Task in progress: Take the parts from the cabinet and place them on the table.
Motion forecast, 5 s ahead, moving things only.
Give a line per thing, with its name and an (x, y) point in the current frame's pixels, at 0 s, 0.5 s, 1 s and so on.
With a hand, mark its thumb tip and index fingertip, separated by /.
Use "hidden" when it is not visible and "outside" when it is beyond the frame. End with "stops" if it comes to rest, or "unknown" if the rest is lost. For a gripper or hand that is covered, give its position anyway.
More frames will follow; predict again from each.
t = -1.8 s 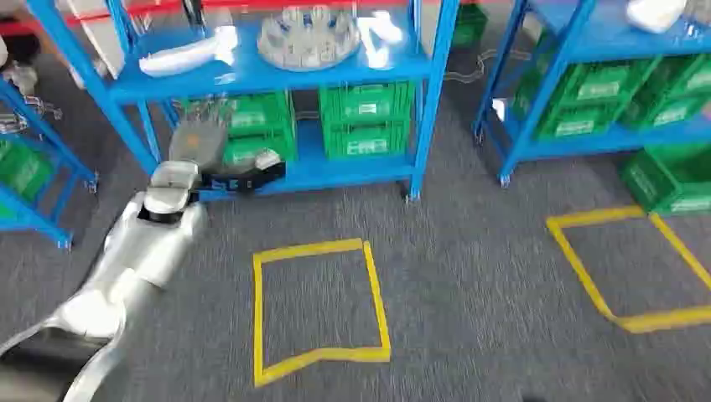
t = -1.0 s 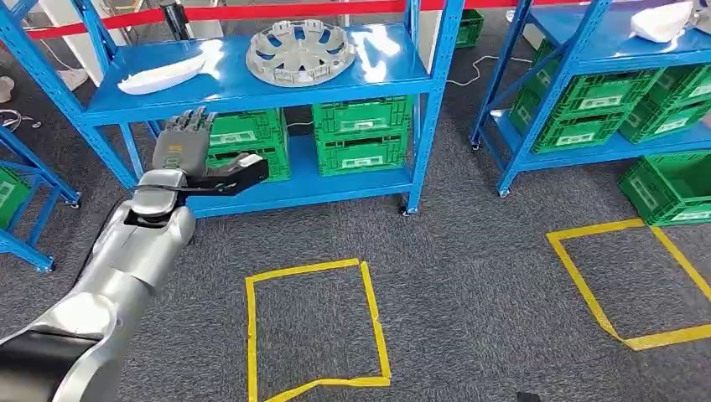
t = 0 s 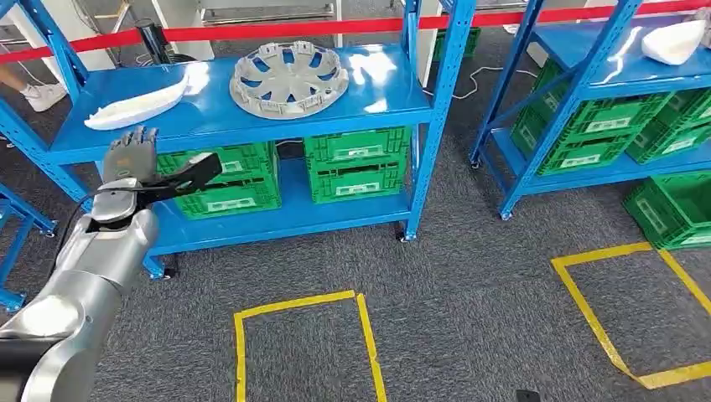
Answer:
white curved plastic part: (139, 105) (154, 112) (168, 118) (175, 124) (174, 135) (172, 146) (181, 153) (178, 167) (178, 174) stops
left robot hand: (153, 155)/(156, 129) (156, 156)/(157, 129) (159, 156)/(158, 129) (158, 153)/(157, 125) (158, 155)/(156, 128) (158, 158)/(156, 130) (161, 157)/(159, 130) (170, 155)/(171, 126) (195, 149)/(199, 119) (201, 140)/(206, 109) (181, 162)/(185, 131)

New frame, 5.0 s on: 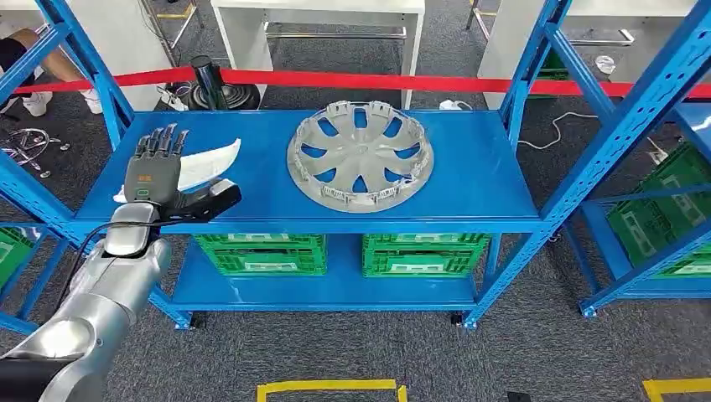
white curved plastic part: (180, 174) (180, 174) (171, 180) (155, 189) stops
left robot hand: (181, 162)/(185, 131) (179, 165)/(183, 136) (179, 163)/(183, 135) (181, 158)/(184, 131) (158, 171)/(156, 143) (140, 189)/(135, 159) (144, 205)/(140, 175) (157, 218)/(155, 181) (168, 228)/(167, 175) (178, 225)/(179, 181) (185, 221)/(188, 195)

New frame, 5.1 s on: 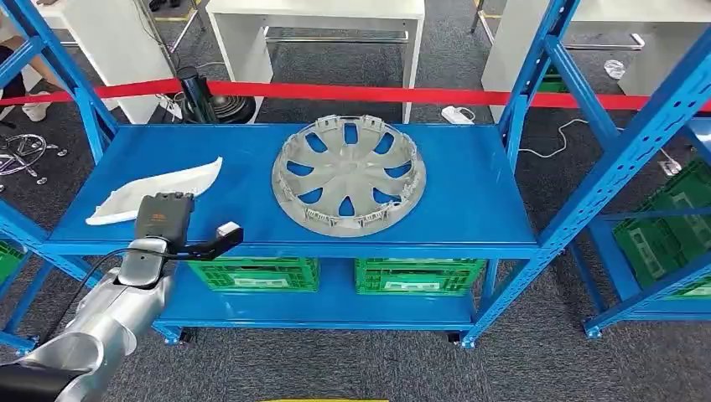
white curved plastic part: (157, 192) (157, 192) (157, 192) (157, 192) (157, 192) (156, 193) (154, 197) (151, 194) (148, 191) (162, 185) (192, 143)
left robot hand: (187, 220)/(190, 198) (186, 224)/(188, 187) (185, 229)/(187, 176) (170, 229)/(168, 178) (153, 227)/(146, 179) (143, 227)/(136, 187) (141, 230)/(141, 211) (143, 228)/(142, 210) (146, 225)/(142, 209) (157, 220)/(155, 203) (178, 182)/(178, 166)

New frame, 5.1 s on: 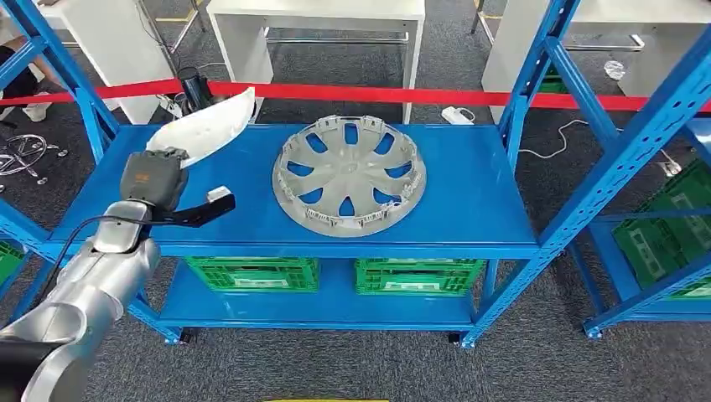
white curved plastic part: (201, 130) (247, 114) (273, 126) (300, 138) (333, 144) (366, 150) (497, 156) (534, 157) (384, 146) (365, 143) (366, 144)
left robot hand: (184, 170)/(184, 154) (220, 155)/(222, 139) (240, 167)/(240, 151) (260, 179)/(260, 162) (288, 182)/(291, 165) (316, 185)/(321, 168) (417, 188)/(429, 170) (443, 187)/(455, 168) (331, 179)/(337, 162) (312, 179)/(318, 162) (315, 179)/(321, 162)

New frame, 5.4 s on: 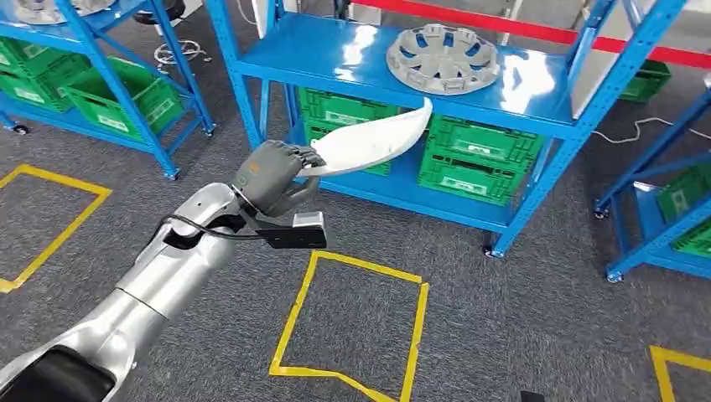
white curved plastic part: (368, 144) (393, 146) (449, 139) (455, 142) (386, 139) (357, 139) (341, 129) (328, 124) (323, 120) (331, 119) (348, 122)
left robot hand: (318, 180)/(323, 162) (340, 181)/(345, 163) (383, 176)/(391, 158) (388, 180)/(395, 161) (336, 178)/(340, 160) (312, 180)/(315, 162) (298, 170)/(299, 153) (287, 165)/(286, 148) (281, 162)/(281, 144) (286, 162)/(286, 144) (302, 163)/(302, 145)

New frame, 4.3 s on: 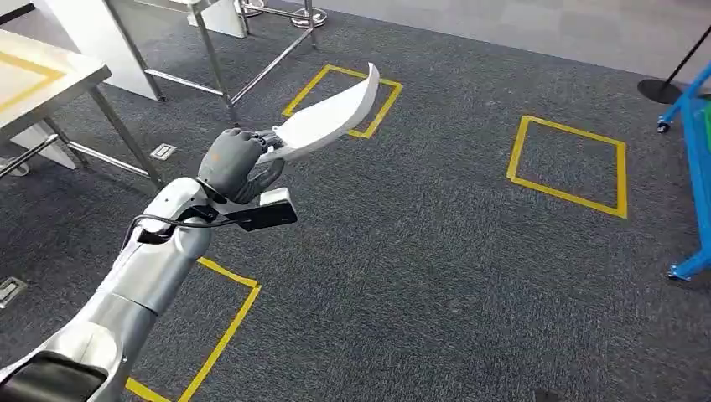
white curved plastic part: (325, 118) (342, 121) (362, 121) (320, 131) (315, 135) (321, 135) (323, 133) (323, 133) (325, 132) (331, 125) (326, 116)
left robot hand: (281, 161)/(281, 143) (297, 163)/(297, 145) (315, 163)/(315, 145) (278, 171)/(278, 154) (273, 175)/(274, 157) (279, 174)/(280, 156) (281, 171)/(281, 153) (281, 171)/(281, 153) (281, 170)/(282, 152) (286, 162)/(287, 143) (280, 153)/(281, 134)

